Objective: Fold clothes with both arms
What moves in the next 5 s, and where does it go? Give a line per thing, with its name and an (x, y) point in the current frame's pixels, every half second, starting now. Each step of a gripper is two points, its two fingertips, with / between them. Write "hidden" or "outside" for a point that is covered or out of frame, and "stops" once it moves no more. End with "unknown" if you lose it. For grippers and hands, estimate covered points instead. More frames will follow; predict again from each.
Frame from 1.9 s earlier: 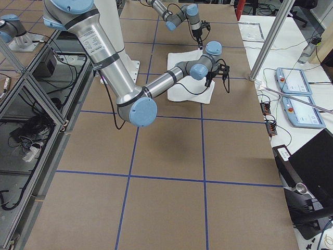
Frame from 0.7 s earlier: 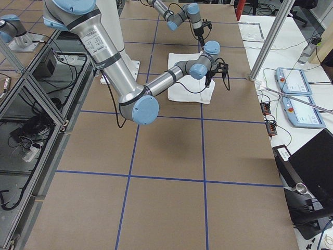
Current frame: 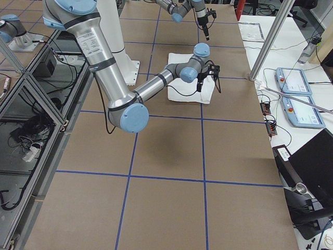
white shirt: (190, 79) (190, 79) (190, 79) (190, 79) (188, 80) (177, 86) (166, 92) (156, 96) stops
robot's left gripper: (206, 34)/(207, 38) (205, 32)/(206, 36) (205, 32)/(206, 36) (205, 32)/(206, 36) (205, 33)/(206, 36) (205, 33)/(206, 36) (205, 33)/(206, 37) (205, 33)/(206, 37) (204, 34)/(205, 38) (189, 45)/(191, 48) (170, 55)/(173, 59)
robot's right gripper: (193, 84)/(190, 95) (178, 90)/(175, 100) (173, 93)/(170, 102) (172, 96)/(171, 100) (171, 100)/(171, 100) (164, 103)/(164, 103) (142, 104)/(142, 105) (119, 102)/(119, 102) (127, 90)/(124, 98) (160, 82)/(156, 93) (175, 82)/(171, 93)

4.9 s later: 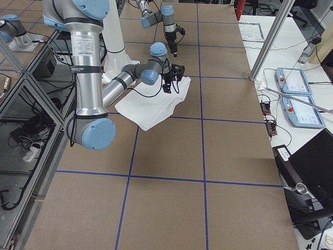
white shirt: (153, 97) (153, 97) (153, 97) (153, 97) (153, 97) (155, 96) (157, 94) (158, 92) (169, 87) (184, 80) (189, 77)
robot's left gripper: (172, 54)/(175, 57) (160, 61)/(163, 65) (158, 65)/(162, 69) (160, 66)/(163, 69) (160, 66)/(163, 70) (160, 67)/(162, 70) (161, 68)/(161, 68) (171, 64)/(171, 64) (188, 54)/(188, 54) (203, 54)/(203, 54) (218, 59)/(218, 59)

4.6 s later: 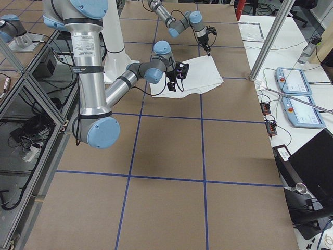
robot's left gripper: (208, 55)/(208, 55) (221, 60)/(221, 60) (224, 59)/(225, 60) (226, 51)/(227, 55) (215, 45)/(216, 49) (213, 41)/(212, 45) stops
robot's right gripper: (179, 79)/(175, 91) (179, 79)/(175, 91) (180, 80)/(176, 92) (182, 79)/(178, 89) (174, 77)/(173, 85) (167, 77)/(167, 84) (164, 78)/(165, 85) (163, 81)/(164, 87) stops

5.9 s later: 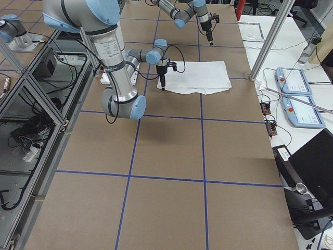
robot's right gripper: (162, 84)/(163, 90) (162, 87)/(163, 94) (162, 88)/(163, 95) (164, 83)/(166, 89) (173, 80)/(175, 86) (177, 80)/(179, 86) (176, 82)/(179, 88) (177, 85)/(179, 91) (177, 89)/(180, 96) (178, 85)/(181, 92) (182, 79)/(185, 86)

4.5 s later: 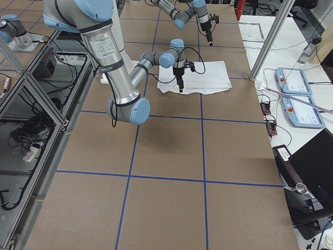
robot's left gripper: (211, 42)/(211, 46) (211, 42)/(211, 46) (211, 42)/(211, 46) (211, 42)/(211, 46) (211, 42)/(211, 46) (211, 42)/(211, 46) (211, 42)/(211, 46) (211, 42)/(211, 46) (209, 43)/(209, 46) (192, 42)/(193, 44) (172, 49)/(175, 51)
robot's right gripper: (178, 85)/(181, 92) (182, 79)/(185, 86) (182, 82)/(184, 88) (181, 82)/(184, 89) (181, 84)/(183, 90) (181, 86)/(183, 92) (180, 89)/(183, 96) (180, 91)/(182, 99) (180, 81)/(182, 89) (177, 74)/(177, 83) (176, 72)/(176, 81)

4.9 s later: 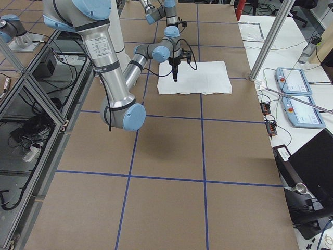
robot's left gripper: (175, 47)/(177, 49) (161, 56)/(164, 59) (159, 58)/(162, 61) (160, 60)/(163, 64) (160, 62)/(162, 65) (161, 63)/(162, 65) (162, 62)/(164, 64) stops
robot's right gripper: (176, 72)/(176, 81) (175, 71)/(175, 80) (175, 70)/(175, 80) (175, 70)/(175, 80) (175, 70)/(175, 79) (175, 70)/(175, 80) (175, 71)/(174, 80) (175, 71)/(174, 80) (174, 70)/(172, 80) (168, 71)/(163, 80) (168, 75)/(160, 82)

